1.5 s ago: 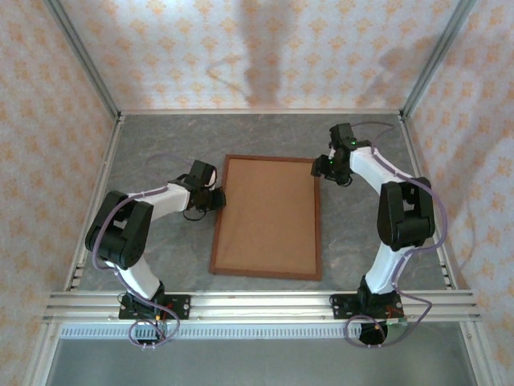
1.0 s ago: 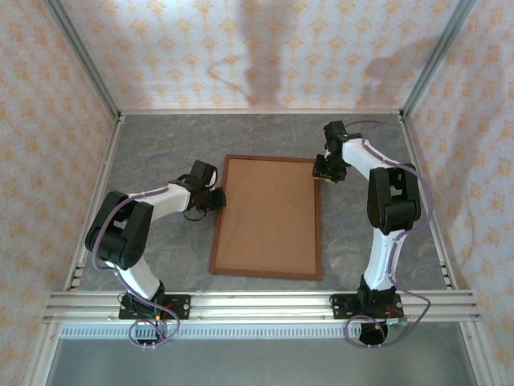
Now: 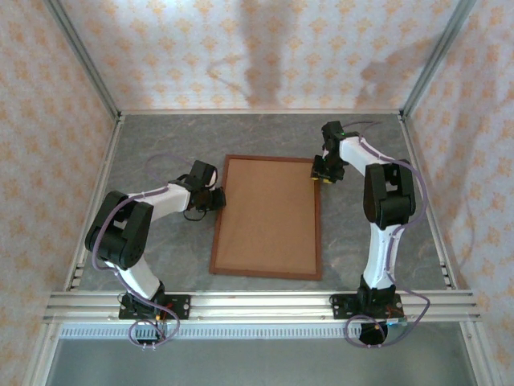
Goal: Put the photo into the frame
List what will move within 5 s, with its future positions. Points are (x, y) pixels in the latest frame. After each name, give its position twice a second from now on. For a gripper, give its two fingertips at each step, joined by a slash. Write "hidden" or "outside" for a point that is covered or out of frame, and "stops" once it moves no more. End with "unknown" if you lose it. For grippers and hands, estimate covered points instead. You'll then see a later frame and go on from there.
robot's right gripper: (315, 178)/(324, 180) (314, 179)/(322, 181) (309, 180)/(319, 181) (308, 178)/(324, 179) (316, 189)/(329, 190) (316, 204)/(326, 205) (315, 206)/(324, 207) (312, 206)/(321, 207) (309, 207)/(319, 208) (315, 206)/(327, 207) (321, 242)/(329, 244)

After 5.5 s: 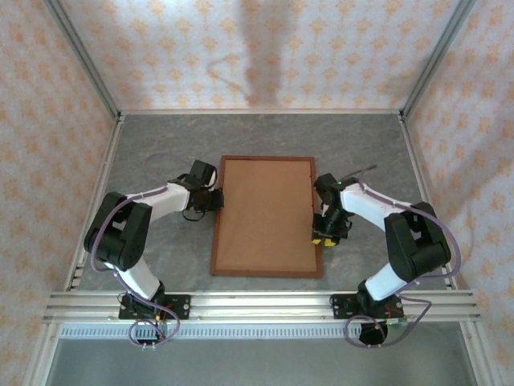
robot's right gripper: (317, 242)/(326, 244) (316, 243)/(324, 244) (314, 244)/(321, 245) (312, 244)/(320, 245) (317, 244)/(326, 244) (315, 244)/(323, 245) (313, 246)/(322, 247) (310, 247)/(319, 248) (309, 218)/(326, 219) (311, 199)/(322, 201) (312, 198)/(317, 199)

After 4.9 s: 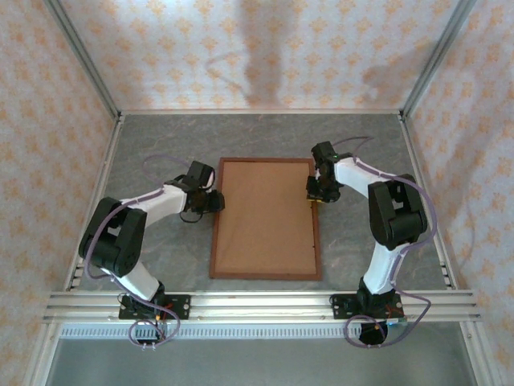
robot's left gripper: (213, 206)/(221, 205) (210, 184)/(217, 181) (215, 182)/(219, 180) (216, 180)/(221, 179) (220, 179)/(226, 178) (218, 179)/(228, 178) (212, 175)/(220, 173) (216, 175)/(222, 173) (219, 176)/(226, 175) (219, 177)/(228, 175) (212, 174)/(224, 170)

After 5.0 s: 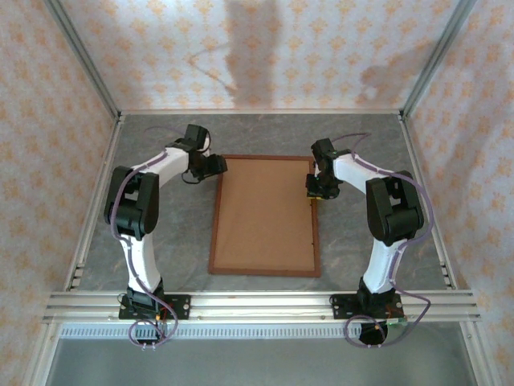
robot's left gripper: (212, 174)/(224, 170) (212, 179)/(218, 177) (217, 181)/(224, 179) (216, 180)/(226, 177) (213, 178)/(220, 175) (216, 178)/(222, 176) (218, 178)/(224, 176) (219, 179)/(226, 178) (218, 179)/(228, 178) (206, 185)/(220, 182) (205, 201)/(215, 199)

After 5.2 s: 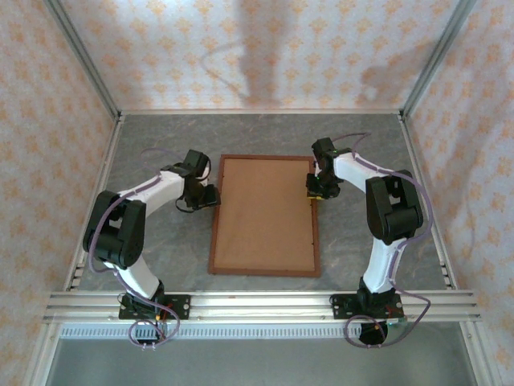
robot's left gripper: (208, 205)/(217, 203) (211, 209)/(218, 208) (213, 211)/(220, 210) (216, 212)/(224, 211) (214, 212)/(224, 211) (212, 212)/(226, 211) (200, 229)/(210, 228) (205, 242)/(214, 242) (207, 247)/(214, 247) (209, 248)/(217, 247) (210, 247)/(218, 247)

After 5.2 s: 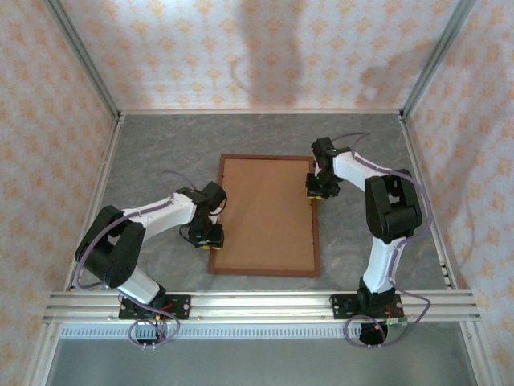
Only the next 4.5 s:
wooden picture frame: (266, 214) (266, 213) (266, 213) (266, 213) (264, 212) (268, 214) (260, 201) (260, 200) (260, 200) (260, 210)
robot's left gripper: (210, 247)/(219, 248) (211, 248)/(221, 248) (206, 247)/(220, 248) (208, 230)/(226, 230) (211, 212)/(228, 206) (218, 217)/(234, 212) (222, 231)/(238, 228) (197, 166)/(218, 159) (210, 166)/(226, 162) (197, 206)/(204, 205)
robot's right gripper: (311, 197)/(315, 197) (311, 196)/(315, 196) (311, 196)/(315, 196) (311, 196)/(315, 196) (308, 193)/(321, 196) (303, 186)/(315, 192) (267, 151)/(280, 155) (317, 178)/(343, 186) (308, 200)/(330, 210) (313, 197)/(328, 202)

